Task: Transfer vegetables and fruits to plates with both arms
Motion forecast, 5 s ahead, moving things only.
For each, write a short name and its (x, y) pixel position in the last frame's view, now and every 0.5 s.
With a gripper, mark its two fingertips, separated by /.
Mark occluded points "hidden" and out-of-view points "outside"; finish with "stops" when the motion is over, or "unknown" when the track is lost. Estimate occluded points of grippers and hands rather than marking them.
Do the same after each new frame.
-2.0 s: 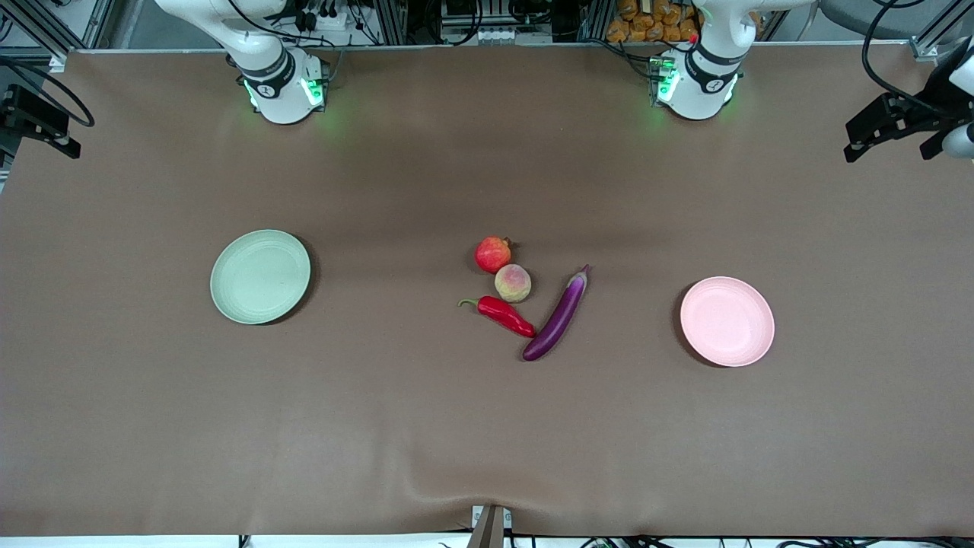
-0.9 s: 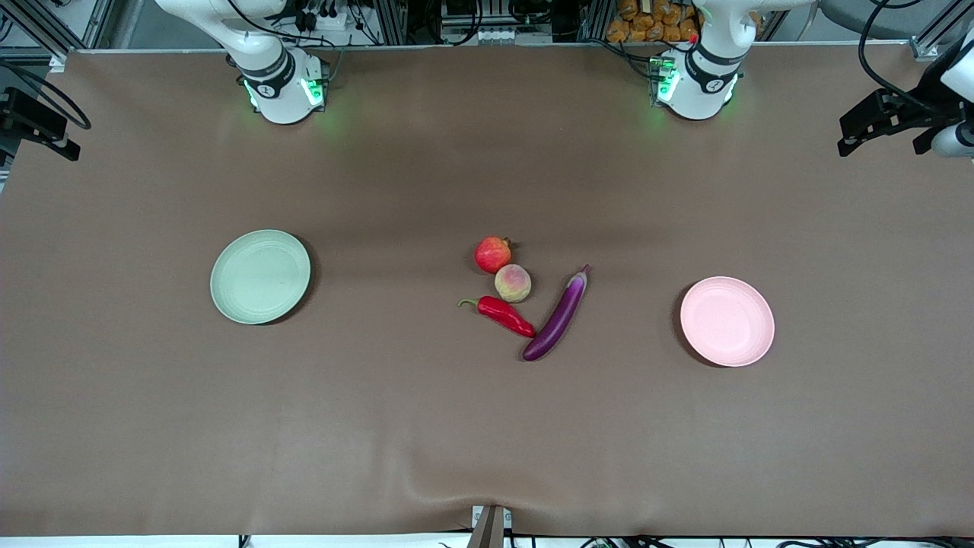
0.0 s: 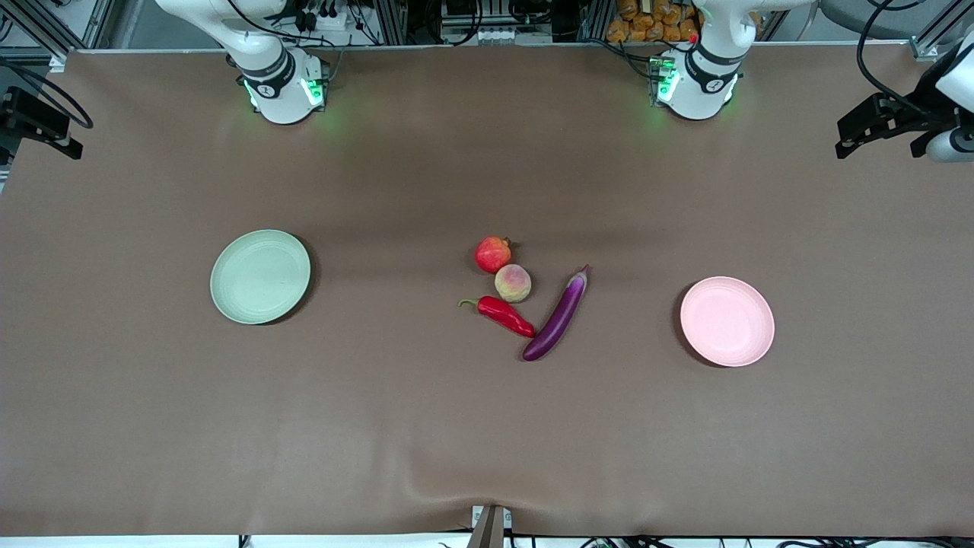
purple eggplant: (558, 317) (558, 317) (558, 317) (558, 317) (558, 317) (558, 317) (558, 317) (558, 317) (584, 326) (644, 333) (736, 327)
robot's left gripper: (840, 154)/(909, 152) (840, 155)/(909, 153) (835, 161)/(902, 159) (759, 187)/(819, 191) (643, 232)/(690, 246) (573, 256)/(615, 268) (562, 289)/(600, 304) (560, 294)/(595, 308) (571, 304)/(585, 310) (651, 308)/(669, 312) (737, 303)/(754, 303)
robot's right gripper: (11, 159)/(79, 153) (11, 158)/(79, 152) (12, 158)/(79, 152) (12, 158)/(79, 153) (10, 158)/(77, 153) (11, 156)/(79, 151) (13, 155)/(79, 150) (13, 155)/(80, 150) (10, 156)/(77, 152) (23, 174)/(85, 172) (66, 210)/(123, 207)

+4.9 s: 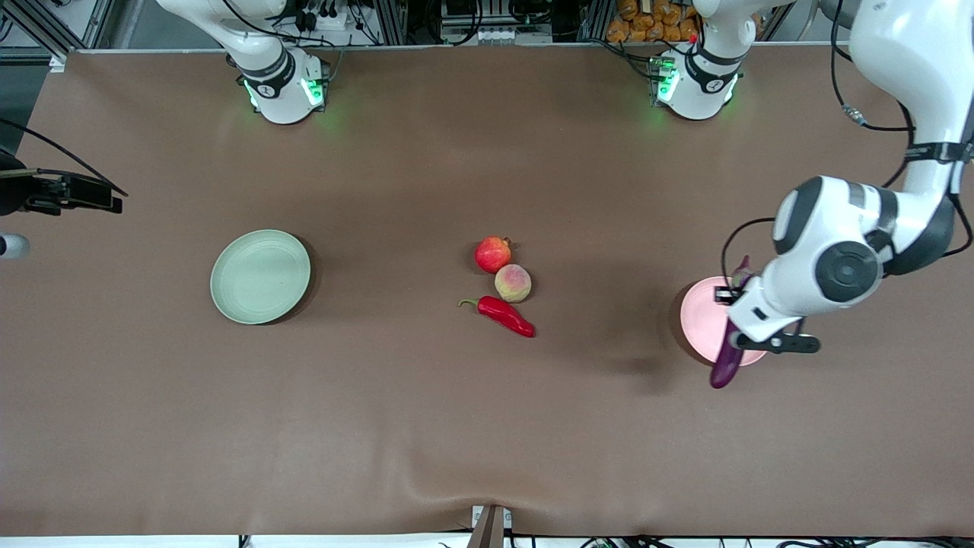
red pomegranate: (493, 254) (493, 254) (493, 254) (493, 254) (493, 254) (493, 254) (493, 254) (484, 258) (434, 262) (333, 283) (270, 288)
robot's left gripper: (727, 302)/(744, 302) (736, 304)/(752, 303) (734, 298)/(749, 297) (731, 309)/(745, 307) (727, 312)/(741, 311) (724, 312)/(746, 311) (721, 316)/(760, 312) (701, 323)/(740, 315) (600, 321)/(636, 302) (535, 334)/(559, 311) (514, 338)/(534, 317)
robot's right gripper: (62, 209)/(119, 206) (152, 219)/(202, 224) (297, 225)/(340, 243) (424, 227)/(461, 249) (469, 230)/(504, 247) (475, 238)/(510, 253) (478, 241)/(513, 256) (477, 248)/(505, 261) (422, 241)/(454, 255) (318, 269)/(352, 279) (240, 280)/(272, 284)

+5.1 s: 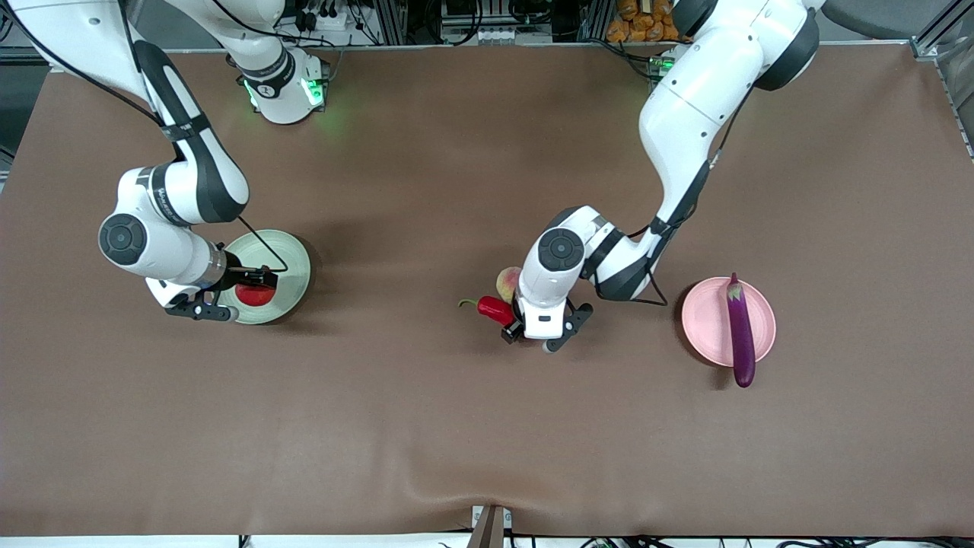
red chili pepper: (504, 315) (507, 320) (545, 344) (642, 325) (691, 317) (712, 315) (733, 314) (726, 318) stops
pink-yellow peach: (514, 285) (514, 285) (514, 285) (514, 285) (514, 285) (514, 285) (514, 285) (502, 289) (449, 287) (358, 263) (279, 235)
robot's left gripper: (512, 337)/(532, 317) (514, 340)/(521, 333) (556, 368)/(565, 360) (652, 354)/(664, 349) (728, 332)/(742, 331) (756, 333)/(769, 334) (733, 337)/(747, 338) (722, 341)/(740, 342) (722, 347)/(771, 349) (773, 346)/(834, 343) (791, 311)/(854, 302)
robot's right gripper: (240, 281)/(271, 284) (240, 287)/(270, 290) (245, 281)/(281, 288) (343, 276)/(376, 300) (455, 266)/(479, 299) (489, 276)/(508, 308) (501, 273)/(521, 304) (503, 278)/(520, 305) (445, 275)/(469, 304) (324, 252)/(361, 270) (254, 231)/(292, 236)

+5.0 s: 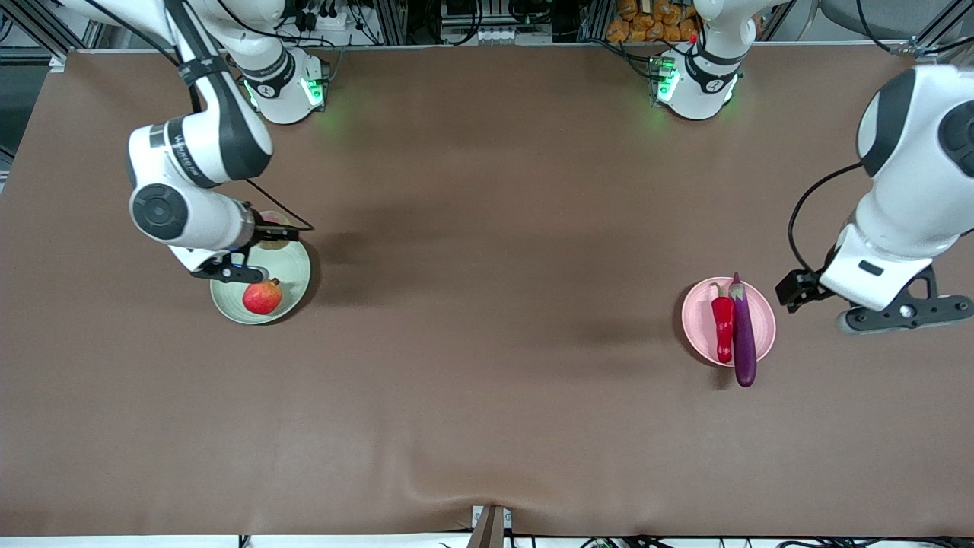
pink-yellow peach: (272, 233) (236, 245) (236, 257) (245, 263) stops
robot's left gripper: (792, 308)/(856, 299) (801, 272)/(865, 261) (819, 237)/(878, 222) (830, 195)/(886, 183) (819, 161)/(881, 152) (824, 157)/(891, 149) (827, 156)/(894, 148) stops
robot's right gripper: (251, 231)/(289, 235) (215, 250)/(251, 244) (219, 264)/(251, 253) (225, 270)/(259, 259) (190, 271)/(228, 254) (88, 259)/(141, 238) (29, 209)/(97, 186) outside/(63, 158) (28, 171)/(91, 172) (16, 149)/(82, 151) outside/(66, 147)

